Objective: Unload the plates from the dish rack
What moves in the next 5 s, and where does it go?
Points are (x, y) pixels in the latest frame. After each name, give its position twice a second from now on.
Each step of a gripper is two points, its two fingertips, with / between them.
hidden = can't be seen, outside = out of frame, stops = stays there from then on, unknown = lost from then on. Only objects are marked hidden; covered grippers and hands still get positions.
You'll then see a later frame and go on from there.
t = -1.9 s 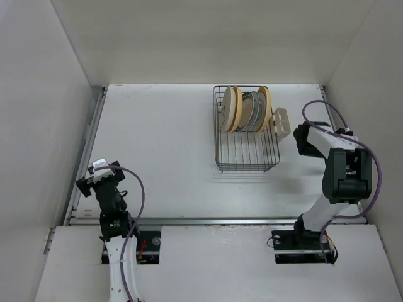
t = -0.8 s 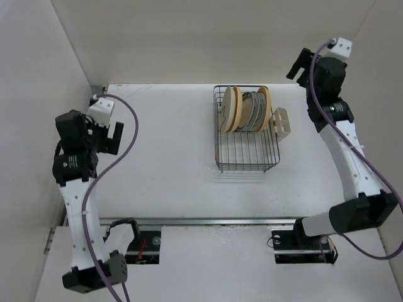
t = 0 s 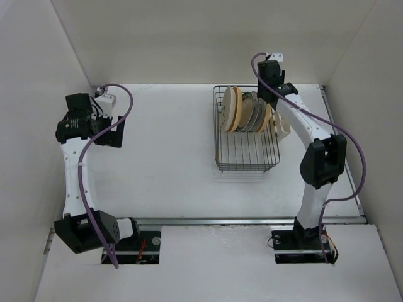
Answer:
yellow plate: (263, 109) (263, 109) (264, 107) (286, 72) (262, 80) (206, 119) (167, 147) (166, 143) (164, 142) stops
white plate with thin dark rim: (257, 112) (257, 112) (256, 112) (257, 111) (256, 111) (257, 111) (257, 111) (257, 111) (257, 111) (257, 111) (261, 104)
robot's left gripper: (94, 137)/(120, 142) (95, 139)/(120, 144) (95, 139)/(121, 144) (96, 139)/(122, 144) (114, 124)/(137, 126) (134, 127)/(151, 126) (148, 137)/(151, 137) (147, 138)/(148, 138) (146, 141)/(147, 141) (138, 141)/(149, 139) (115, 135)/(132, 134)
robot's right gripper: (266, 91)/(276, 91) (269, 96)/(271, 95) (277, 92)/(277, 92) (294, 66)/(295, 66) (246, 50)/(248, 50) (181, 125)/(182, 125) (176, 131)/(176, 131) (182, 111)/(198, 106) (261, 86)/(274, 90) (264, 108)/(272, 111) (267, 107)/(268, 107)

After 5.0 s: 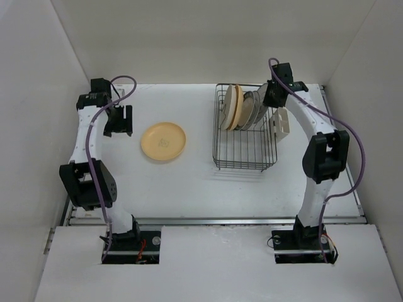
white plate with thin dark rim: (261, 104) (247, 90) (200, 147) (175, 184) stops
white plate with thin dark rim: (251, 111) (251, 111) (251, 111) (251, 111) (251, 111) (251, 111) (251, 111) (251, 111) (252, 108) (256, 102) (260, 87)
robot's left gripper: (113, 135)/(131, 135) (97, 143)/(120, 144) (91, 150)/(115, 149) (92, 150)/(115, 149) (94, 150)/(118, 149) (90, 148)/(117, 146) (92, 141)/(118, 136) (92, 140)/(118, 135) (93, 140)/(119, 135) (94, 142)/(120, 137) (95, 142)/(121, 139)
robot's right gripper: (268, 104)/(269, 105) (278, 82)/(279, 82) (188, 173)/(189, 173) (178, 177)/(188, 170) (194, 117)/(215, 112) (254, 95)/(268, 100) (261, 102)/(270, 105) (267, 98)/(278, 102) (256, 105)/(264, 107) (260, 106)/(261, 106) (285, 76)/(286, 76)

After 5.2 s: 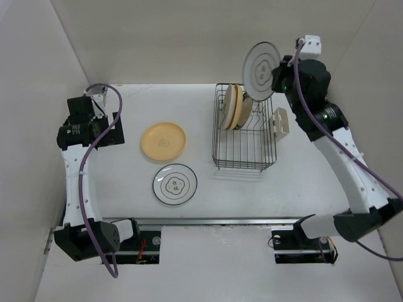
white plate with thin dark rim: (175, 184) (175, 186) (176, 193) stops
white plate with thin dark rim: (261, 71) (180, 180) (177, 186) (176, 192) stops
plate with green patterned rim: (245, 110) (245, 110) (245, 110) (245, 110) (245, 110) (245, 110) (248, 107) (258, 93) (261, 83) (230, 122) (200, 160)
robot's left gripper: (93, 143)/(120, 139) (94, 147)/(121, 143) (92, 151)/(120, 148) (93, 153)/(120, 149) (91, 153)/(119, 150) (93, 152)/(119, 149) (92, 151)/(119, 148) (92, 151)/(119, 148) (91, 148)/(117, 145) (89, 148)/(116, 145) (86, 151)/(113, 148)
robot's right gripper: (273, 70)/(274, 70) (185, 168)/(185, 167) (175, 173)/(184, 165) (176, 175)/(185, 164) (225, 89)/(243, 90) (250, 91)/(264, 96) (253, 107)/(253, 107) (257, 99)/(258, 99) (271, 80)/(272, 80) (182, 163)/(183, 163) (174, 181)/(183, 168)

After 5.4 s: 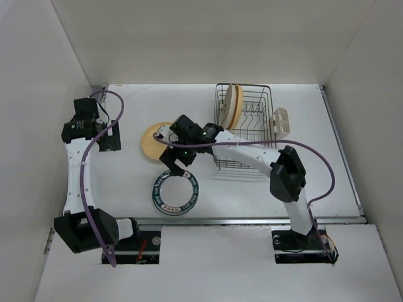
yellow plate: (236, 108) (236, 108) (236, 108) (236, 107) (239, 97) (232, 76) (181, 101) (160, 148) (162, 140) stops
robot's left gripper: (86, 151)/(114, 149) (86, 151)/(113, 149) (86, 153)/(114, 151) (86, 154)/(114, 152) (86, 154)/(113, 153) (90, 154)/(117, 152) (122, 139)/(145, 141) (139, 141)/(147, 142) (144, 138)/(146, 138) (142, 140)/(149, 139) (135, 140)/(150, 140)
robot's right gripper: (174, 174)/(184, 158) (223, 85)/(245, 84) (237, 87)/(250, 90) (236, 101)/(246, 103) (242, 102)/(245, 102) (260, 64)/(264, 64) (179, 123)/(180, 122) (167, 145)/(168, 144) (166, 128)/(180, 122) (216, 78)/(239, 81) (228, 99)/(240, 101)

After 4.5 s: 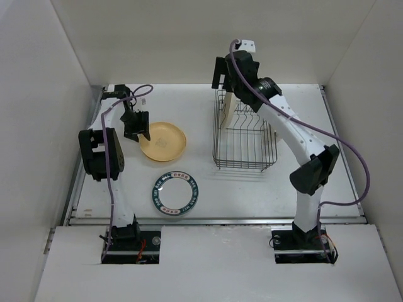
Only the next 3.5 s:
cream plate: (229, 107) (229, 106) (231, 101) (230, 82) (181, 106) (163, 142) stops
robot's left gripper: (141, 141)/(150, 139) (134, 139)/(149, 139) (123, 130)/(141, 132) (117, 132)/(137, 135) (96, 143)/(118, 142) (97, 146)/(120, 145) (95, 145)/(118, 144) (74, 147)/(102, 143)
robot's right gripper: (218, 79)/(241, 81) (228, 100)/(239, 101) (238, 98)/(241, 98) (246, 70)/(250, 71) (173, 120)/(175, 119) (168, 130)/(184, 126) (179, 124)/(199, 117) (316, 83)/(339, 98)

